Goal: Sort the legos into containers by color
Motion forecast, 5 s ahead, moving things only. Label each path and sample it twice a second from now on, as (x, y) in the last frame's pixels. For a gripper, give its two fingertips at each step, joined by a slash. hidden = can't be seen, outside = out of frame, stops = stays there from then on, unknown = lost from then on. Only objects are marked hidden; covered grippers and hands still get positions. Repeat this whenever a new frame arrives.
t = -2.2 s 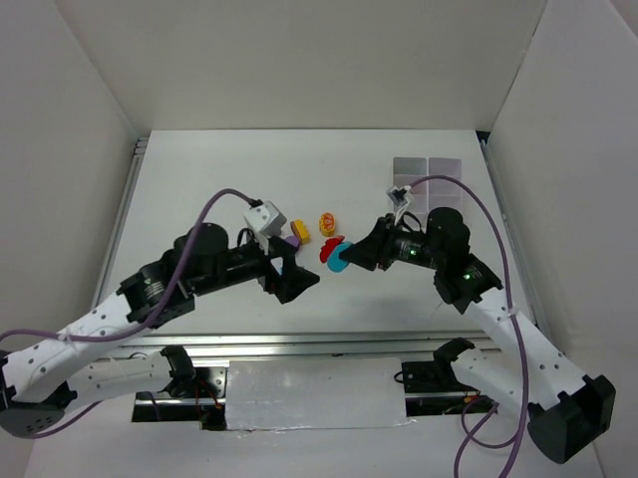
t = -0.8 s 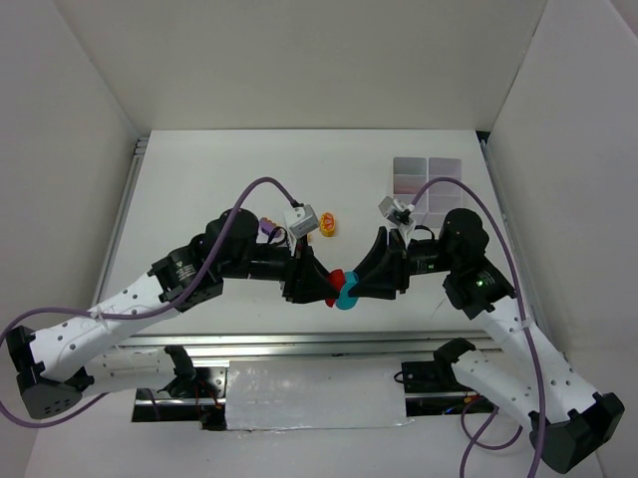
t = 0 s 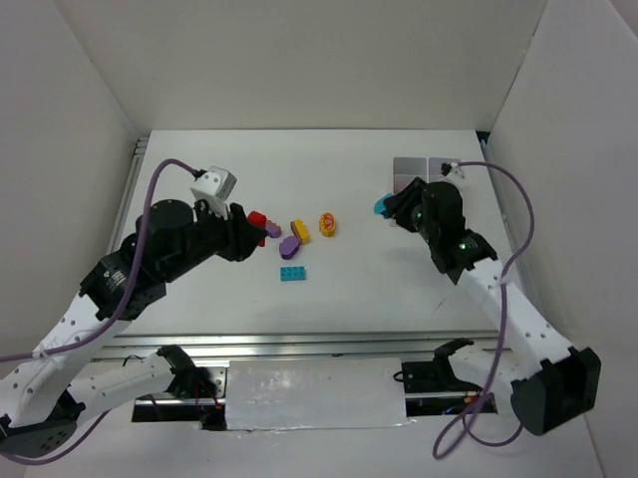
red lego piece: (257, 228) (257, 252) (259, 255) (261, 256) (264, 257) (265, 258) (268, 261) (288, 275) (293, 273) stops
teal rounded lego: (384, 205) (414, 178) (415, 197) (413, 198) (409, 202) (406, 206) stops
robot's left gripper: (254, 226)/(268, 231) (250, 249)/(263, 254) (252, 252)/(265, 257) (255, 254)/(268, 259) (258, 255)/(271, 260) (259, 254)/(270, 260) (263, 256)/(274, 262) (292, 270)/(293, 280) (298, 268)/(297, 277) stops
robot's right gripper: (386, 201)/(396, 207) (420, 170)/(426, 181) (420, 191)/(425, 202) (420, 190)/(423, 202) (416, 195)/(420, 207) (412, 195)/(418, 213) (391, 181)/(403, 203) (308, 260)/(310, 244) (296, 276)/(295, 260) (295, 270)/(295, 255) (293, 265)/(294, 257)

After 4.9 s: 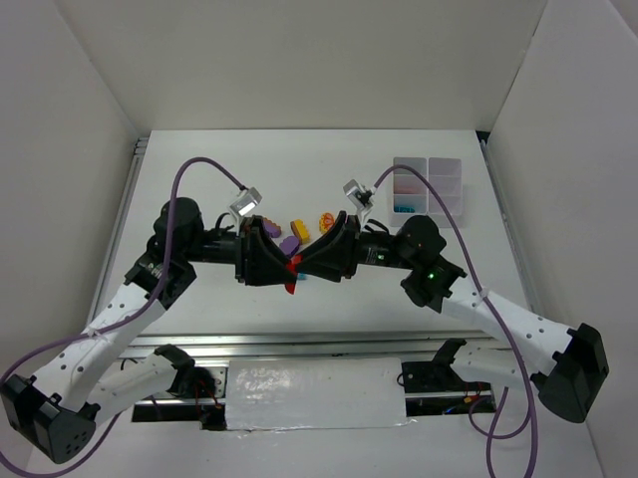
red lego piece: (292, 274) (292, 266) (362, 211) (401, 183) (407, 182) (406, 187) stops
robot's left gripper: (298, 270)/(297, 279) (296, 260)/(302, 275) (233, 227)/(266, 230) (218, 250)/(253, 253) (223, 250)/(257, 255) (226, 252)/(259, 256) (226, 253)/(260, 257) (219, 254)/(253, 255) (199, 251)/(235, 247) stops
robot's right gripper: (294, 265)/(294, 257) (292, 258)/(294, 250) (352, 195)/(362, 196) (418, 162)/(425, 171) (417, 170)/(423, 180) (412, 169)/(423, 188) (389, 168)/(410, 191) (346, 209)/(376, 220) (321, 245)/(354, 246) (275, 273)/(307, 268) (278, 278)/(310, 273)

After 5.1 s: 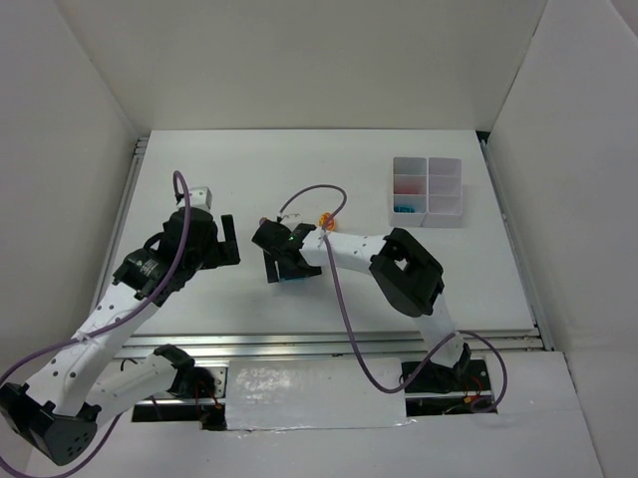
teal rectangular lego brick: (292, 273) hidden hidden hidden hidden hidden hidden (411, 206) (411, 206) (411, 206) hidden
robot's left gripper: (199, 250)/(235, 247) (199, 250)/(236, 247) (201, 249)/(237, 247) (206, 248)/(242, 247) (210, 248)/(246, 248) (213, 248)/(248, 249) (214, 248)/(249, 249) (216, 249)/(251, 251) (213, 248)/(248, 250) (223, 254)/(257, 249) (250, 250)/(282, 247)
robot's right gripper: (279, 279)/(309, 274) (289, 273)/(313, 269) (369, 202)/(394, 202) (394, 202)/(418, 200) (400, 201)/(424, 200) (400, 200)/(424, 199) (400, 202)/(423, 201) (396, 204)/(427, 202) (392, 186)/(424, 189) (363, 199)/(392, 203) (351, 229)/(380, 232)

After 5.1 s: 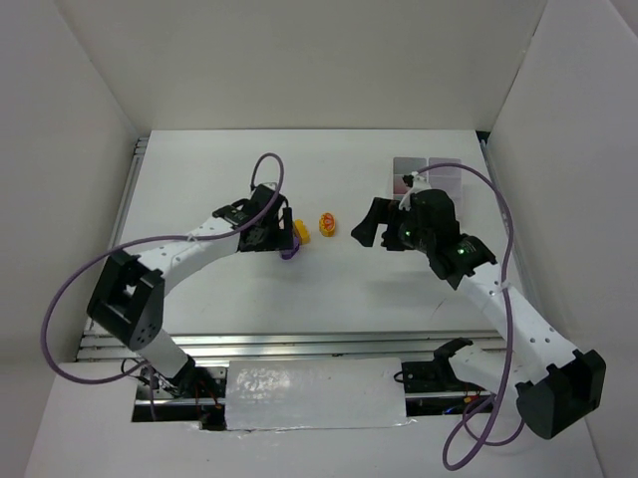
purple oval lego: (289, 247) (289, 247) (286, 252) (285, 267) hidden (318, 277) (318, 278) (318, 281) (318, 266) (421, 171) (452, 153)
robot's left gripper: (257, 247)/(288, 245) (276, 242)/(298, 243) (278, 246)/(296, 248) (290, 257)/(306, 262) (299, 262)/(313, 271) (310, 263)/(322, 276) (313, 267)/(324, 280) (312, 268)/(323, 281) (281, 241)/(312, 254) (219, 234)/(258, 232) (212, 248)/(251, 248)
robot's right gripper: (352, 232)/(381, 234) (355, 235)/(383, 236) (355, 235)/(383, 237) (350, 231)/(376, 236) (340, 237)/(363, 245) (316, 262)/(338, 268) (312, 270)/(329, 274) (313, 274)/(322, 276) (315, 257)/(324, 260) (422, 162)/(431, 171) (462, 149)/(468, 160)

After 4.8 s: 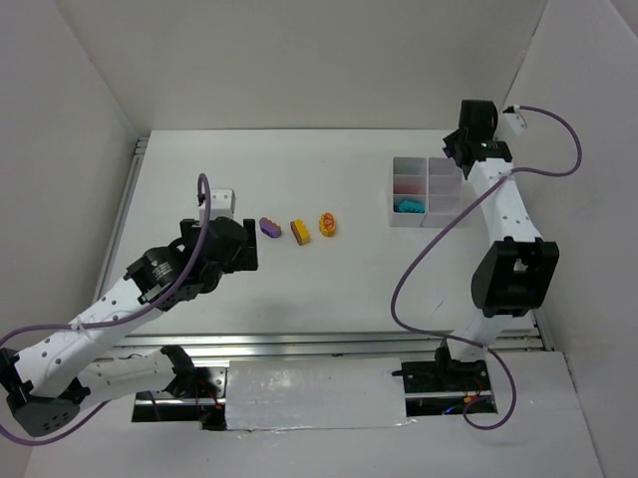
purple oval lego: (450, 150) (454, 156) (447, 165) (446, 167) (445, 168) hidden hidden hidden hidden hidden hidden
brown flat lego plate: (272, 224) (272, 224) (272, 224) (272, 224) (272, 224) (272, 224) (272, 224) (272, 224) (272, 224) (270, 230) (268, 237)
robot's left gripper: (212, 248)/(251, 248) (214, 249)/(254, 249) (217, 249)/(255, 251) (219, 250)/(258, 253) (221, 250)/(260, 253) (223, 250)/(261, 253) (217, 248)/(255, 244) (241, 221)/(269, 206) (249, 229)/(271, 216) (255, 237)/(266, 231) (254, 223)/(267, 218)
robot's right gripper: (455, 143)/(462, 153) (459, 148)/(464, 158) (452, 158)/(457, 168) (451, 159)/(456, 170) (449, 161)/(454, 171) (443, 155)/(456, 182) (420, 145)/(440, 171) (346, 217)/(374, 228) (347, 229)/(375, 236) (342, 232)/(369, 238) (316, 248)/(334, 252)

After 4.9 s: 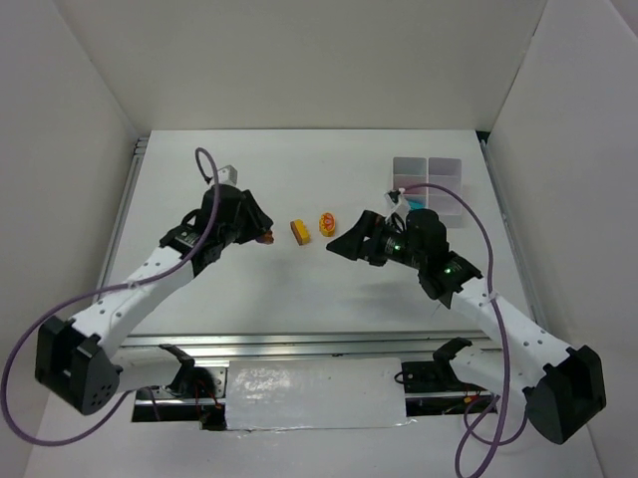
purple curved lego: (262, 236) (264, 243) (267, 247) (280, 251) (305, 254) (304, 258) (298, 264) (297, 273) (297, 274) (295, 276) (287, 277)
brown flat lego plate: (267, 236) (270, 242) hidden (285, 244) (311, 248) (309, 252) (304, 260) (302, 270) (302, 270) (305, 265) (322, 240)
robot's left gripper: (257, 226)/(270, 221) (262, 234)/(274, 228) (266, 237)/(277, 230) (259, 226)/(287, 215) (287, 244)/(301, 258) (303, 250)/(306, 261) (303, 257)/(305, 265) (300, 266)/(300, 276) (302, 266)/(302, 276) (300, 265)/(301, 275) (290, 271)/(293, 282)
robot's right gripper: (327, 245)/(346, 250) (272, 255)/(291, 257) (266, 245)/(272, 245) (287, 259)/(294, 257) (318, 261)/(317, 255) (308, 265)/(306, 259) (305, 271)/(304, 257) (309, 278)/(307, 265) (303, 286)/(302, 278) (308, 281)/(307, 272) (319, 259)/(321, 251)

